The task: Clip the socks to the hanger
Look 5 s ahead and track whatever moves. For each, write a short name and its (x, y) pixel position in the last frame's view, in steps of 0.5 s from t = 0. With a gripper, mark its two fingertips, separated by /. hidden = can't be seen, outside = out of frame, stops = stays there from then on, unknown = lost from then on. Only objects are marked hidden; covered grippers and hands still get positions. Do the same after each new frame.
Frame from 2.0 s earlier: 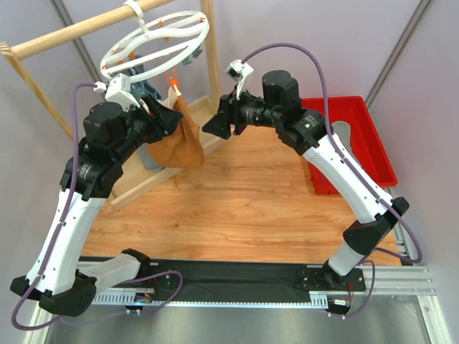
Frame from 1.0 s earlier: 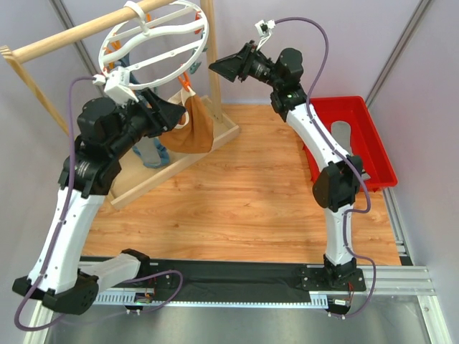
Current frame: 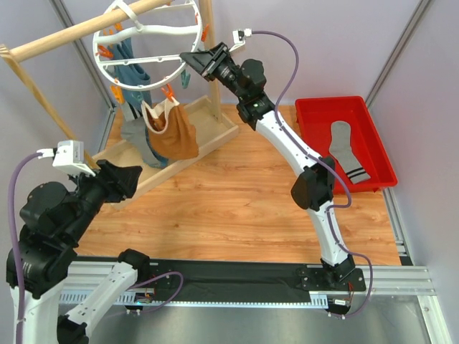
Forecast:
white round clip hanger: (147, 44) (130, 54) (113, 64) (115, 63) (116, 60) (117, 59) (116, 59) (116, 59) (118, 60) (128, 67) (127, 69)
robot's left gripper: (123, 167)/(140, 165) (97, 180)/(116, 177) (84, 187)/(104, 185) (97, 185)/(115, 183) (110, 175)/(127, 173) (107, 165)/(125, 163) (110, 155)/(127, 153) (121, 145)/(134, 143) (132, 138)/(143, 136) (155, 118)/(166, 114) (153, 102)/(164, 95)
robot's right gripper: (182, 55)/(183, 56) (144, 79)/(146, 81) (121, 97)/(129, 100) (130, 114)/(142, 106) (154, 122)/(166, 112) (164, 96)/(175, 88) (152, 93)/(164, 82) (145, 89)/(156, 80) (151, 86)/(154, 84) (156, 88)/(159, 86) (157, 102)/(160, 99)

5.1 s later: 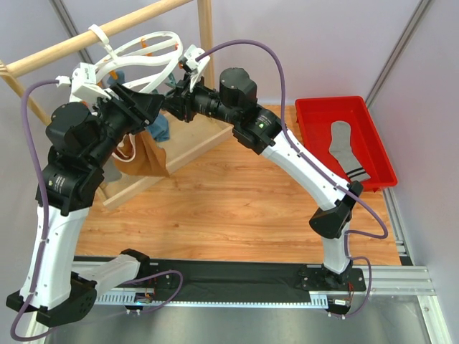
robot's left gripper: (152, 101)/(162, 95) (152, 98)/(161, 94) (155, 94)/(160, 91) (144, 100)/(150, 97) (148, 98)/(157, 93) (155, 92)/(155, 92) (154, 93)/(154, 93) (145, 94)/(145, 94) (143, 95)/(143, 95) (143, 95)/(143, 95) (149, 94)/(149, 94)
robot's right gripper: (157, 102)/(160, 99) (158, 102)/(161, 99) (158, 102)/(160, 99) (156, 103)/(158, 100) (157, 101)/(160, 98) (157, 100)/(159, 97) (155, 121)/(168, 103) (166, 121)/(179, 102) (157, 111)/(164, 95) (154, 107)/(158, 94) (153, 109)/(155, 99)

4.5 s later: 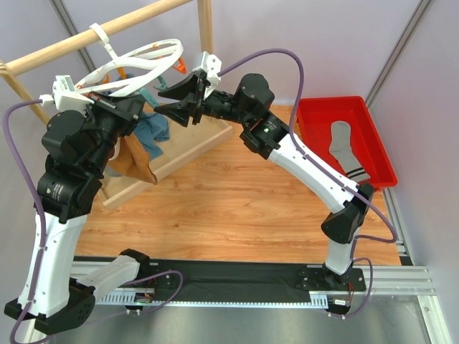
robot's left gripper: (143, 95)/(143, 95) (149, 94)/(149, 94) (147, 97)/(148, 95) (143, 98)/(155, 89) (146, 93)/(157, 87) (140, 91)/(148, 86) (143, 91)/(154, 85) (146, 86)/(146, 86) (146, 90)/(146, 90) (148, 93)/(148, 93) (154, 94)/(154, 94)
robot's right gripper: (154, 107)/(158, 94) (153, 109)/(155, 99) (154, 103)/(155, 101) (154, 102)/(155, 100) (154, 104)/(155, 102) (154, 104)/(155, 102) (154, 103)/(154, 101) (150, 112)/(156, 100) (225, 113)/(242, 103) (347, 121)/(361, 130) (348, 148)/(355, 156)

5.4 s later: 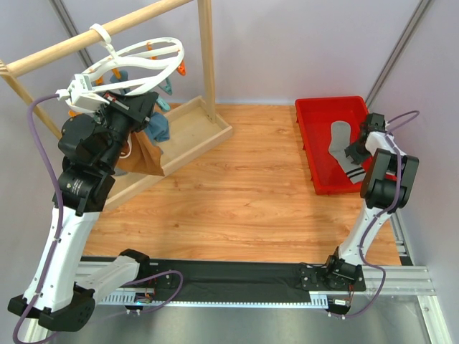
grey sock with black stripes: (346, 151) (331, 141) (329, 140) (329, 140) (329, 139) (331, 137) (341, 141) (344, 145) stops
robot's left gripper: (154, 93)/(154, 93) (155, 94)/(155, 94) (155, 95)/(155, 95) (156, 96)/(156, 96) (157, 96)/(157, 96) (157, 96)/(157, 96) (157, 98)/(157, 98) (155, 100)/(155, 100) (157, 103)/(157, 103) (160, 101)/(160, 101) (161, 101)/(161, 101)
robot's right gripper: (348, 157)/(353, 162) (331, 145)/(331, 145) (338, 124)/(341, 129) (336, 155)/(345, 161) (333, 160)/(340, 163) (333, 159)/(334, 159) (340, 158)/(340, 158) (341, 129)/(340, 142) (335, 119)/(346, 127) (332, 149)/(344, 152) (337, 148)/(337, 148)

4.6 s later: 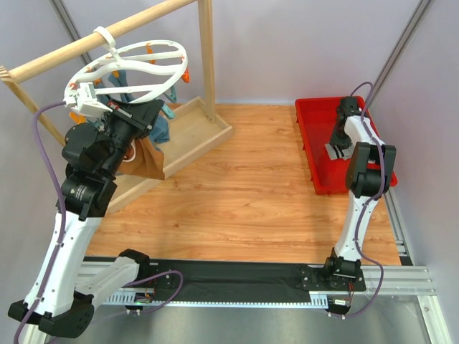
grey sock with black stripes: (344, 148) (344, 148) (344, 149) (330, 145) (291, 136) (229, 139) (191, 127) (184, 129) (178, 131) stops
white round clip hanger: (125, 74) (126, 74) (126, 75) (127, 75) (129, 75) (132, 77) (136, 78) stops
wooden rack with tray base: (128, 105) (128, 105) (128, 105) (129, 106) (129, 106) (131, 108) (134, 110) stops
robot's right gripper: (336, 148)/(341, 149) (336, 142)/(342, 144) (333, 146)/(342, 150) (335, 151)/(336, 151) (291, 133)/(291, 133) (223, 134)/(223, 134) (194, 121)/(194, 121) (188, 124)/(188, 124) (183, 126)/(183, 125) (182, 126)/(182, 126) (181, 122)/(181, 122)

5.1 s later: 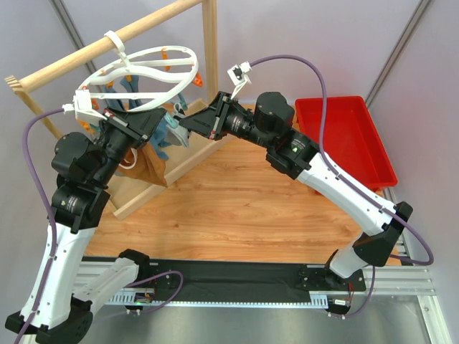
grey sock with black stripes: (177, 129) (176, 129) (170, 137) (164, 125) (174, 123) (173, 124) (174, 127) (186, 123) (187, 124) (185, 126) (183, 126)
white round clip hanger: (137, 80) (137, 78) (136, 78) (135, 76) (136, 74) (137, 74) (137, 74) (142, 73) (142, 71) stops
robot's left gripper: (164, 110)/(164, 110) (162, 115)/(165, 111) (159, 130)/(171, 123) (156, 148)/(170, 143) (150, 128)/(165, 126) (142, 132)/(158, 130) (143, 132)/(158, 132) (157, 120)/(171, 118) (162, 109)/(176, 102) (168, 104)/(178, 98) (172, 99)/(176, 96)
robot's right gripper: (180, 122)/(181, 122) (177, 121)/(181, 121) (175, 124)/(191, 123) (221, 137)/(242, 134) (190, 139)/(208, 128) (177, 125)/(190, 111) (174, 121)/(175, 120) (185, 115)/(185, 115) (186, 120)/(186, 120) stops

